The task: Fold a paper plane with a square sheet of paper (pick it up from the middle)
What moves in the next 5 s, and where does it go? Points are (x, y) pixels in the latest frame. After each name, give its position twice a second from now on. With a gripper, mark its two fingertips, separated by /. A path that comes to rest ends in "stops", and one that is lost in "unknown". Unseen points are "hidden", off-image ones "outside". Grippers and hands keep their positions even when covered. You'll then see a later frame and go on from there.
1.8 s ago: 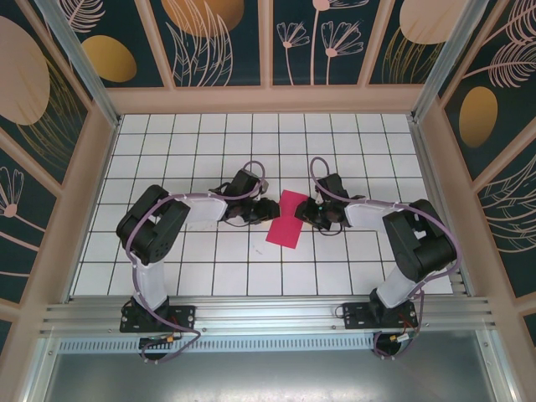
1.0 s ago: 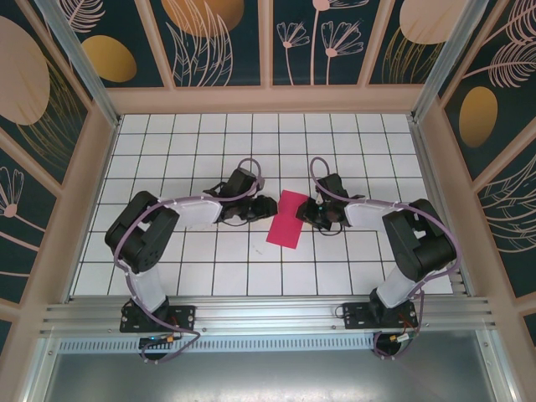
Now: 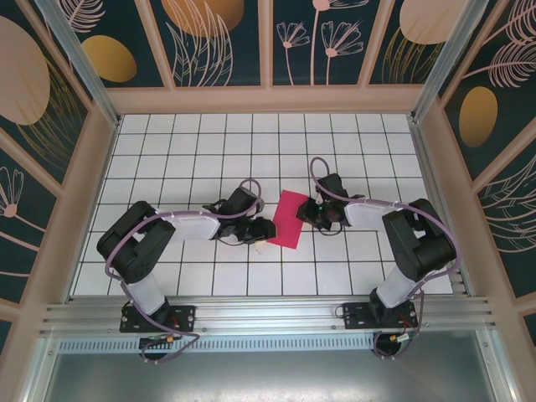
red folded paper: (287, 219) (288, 218) (288, 218) (287, 217) (279, 217) (273, 218) stops
robot's left gripper: (267, 238)/(275, 235) (270, 232)/(278, 229) (272, 225)/(280, 222) (278, 222)/(282, 220) (270, 221)/(270, 221) (267, 218)/(268, 217) (267, 218)/(268, 217) (266, 218)/(269, 216) (256, 216)/(264, 210) (252, 211)/(261, 205) (249, 207)/(259, 201)
robot's right gripper: (299, 216)/(304, 219) (299, 216)/(304, 219) (299, 216)/(304, 219) (298, 216)/(304, 219) (292, 204)/(302, 206) (264, 241)/(280, 228) (262, 235)/(272, 224) (264, 227)/(265, 226) (270, 221)/(270, 221) (271, 219)/(272, 219) (266, 222)/(266, 222)

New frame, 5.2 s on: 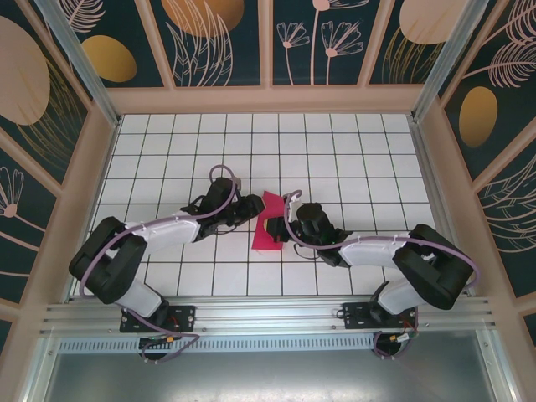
robot's left gripper: (253, 212)/(263, 206) (263, 217)/(268, 212) (267, 215)/(268, 214) (268, 213)/(269, 212) (267, 214)/(269, 213) (266, 215)/(269, 213) (260, 214)/(268, 209) (256, 207)/(265, 202) (258, 210)/(262, 208) (252, 222)/(256, 220) (264, 230)/(265, 230)
robot's right gripper: (266, 222)/(266, 222) (266, 223)/(266, 223) (264, 230)/(272, 225) (256, 238)/(267, 229) (263, 233)/(268, 230) (266, 233)/(266, 232) (267, 230)/(267, 230) (279, 232)/(279, 232) (285, 225)/(285, 225) (276, 229)/(276, 229) (277, 227)/(277, 227)

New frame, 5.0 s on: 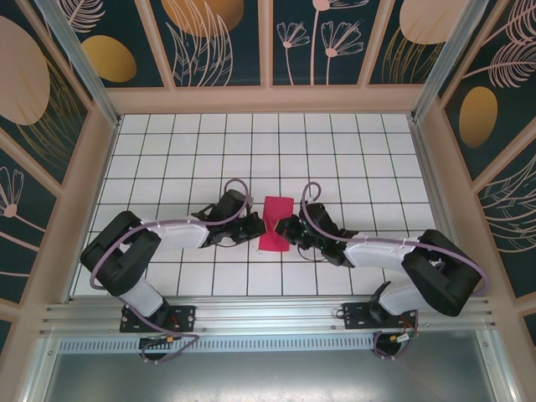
robot's right gripper: (277, 227)/(277, 227) (281, 226)/(281, 226) (285, 225)/(285, 226) (286, 223)/(286, 223) (285, 218)/(285, 218) (287, 217)/(287, 217) (286, 221)/(286, 221) (287, 224)/(288, 224) (287, 223)/(287, 222) stops

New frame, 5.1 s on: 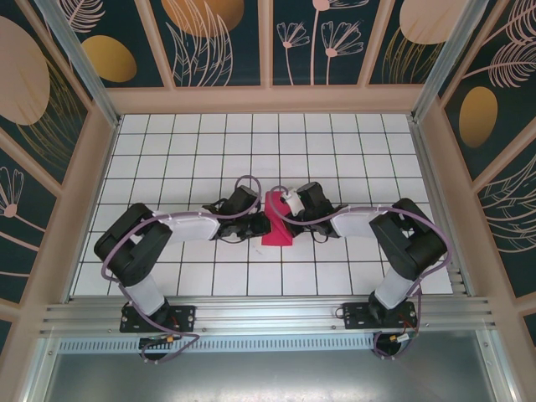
robot's left gripper: (266, 230)/(269, 229) (274, 214)/(275, 214) (276, 218)/(277, 217) (274, 222)/(276, 221) stops
robot's right gripper: (285, 220)/(285, 220) (285, 220)/(285, 220) (285, 220)/(285, 220) (285, 220)/(285, 220) (285, 220)/(285, 220) (288, 213)/(294, 211) (285, 226)/(286, 226) (282, 233)/(282, 233) (286, 234)/(287, 234) (287, 235)/(288, 235) (290, 237)/(291, 237)

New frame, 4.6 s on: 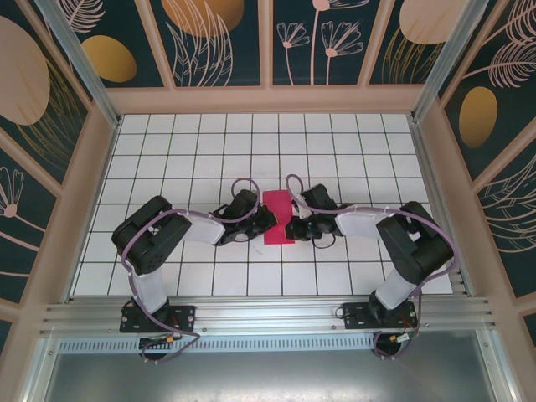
robot's left gripper: (274, 222)/(275, 221) (274, 222)/(275, 221) (274, 222)/(275, 222) (274, 222)/(275, 222) (274, 222)/(275, 221) (274, 222)/(275, 221) (274, 222)/(275, 221) (274, 222)/(276, 221) (273, 214)/(277, 212) (285, 227)/(287, 226) (281, 228)/(284, 226)
robot's right gripper: (287, 235)/(288, 235) (291, 238)/(292, 238) (294, 239)/(295, 239) (301, 242)/(302, 242) (290, 240)/(290, 240) (296, 240)/(297, 240) (298, 239)/(300, 239) (290, 238)/(292, 238) stops

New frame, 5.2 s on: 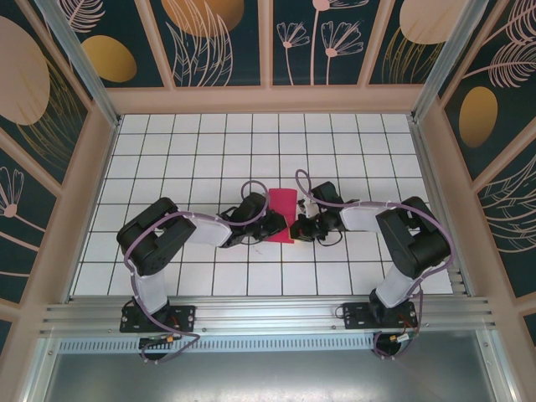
robot's left gripper: (281, 226)/(284, 224) (277, 223)/(283, 220) (270, 216)/(277, 212) (261, 209)/(268, 205) (277, 207)/(279, 206) (278, 217)/(280, 216) stops
robot's right gripper: (291, 237)/(291, 237) (291, 237)/(291, 237) (291, 237)/(291, 237) (291, 237)/(291, 237) (291, 237)/(291, 237) (291, 236)/(291, 236) (283, 225)/(283, 225) (281, 231)/(282, 231) (283, 233)/(284, 233) (287, 237)/(288, 237) (291, 240)/(292, 240)

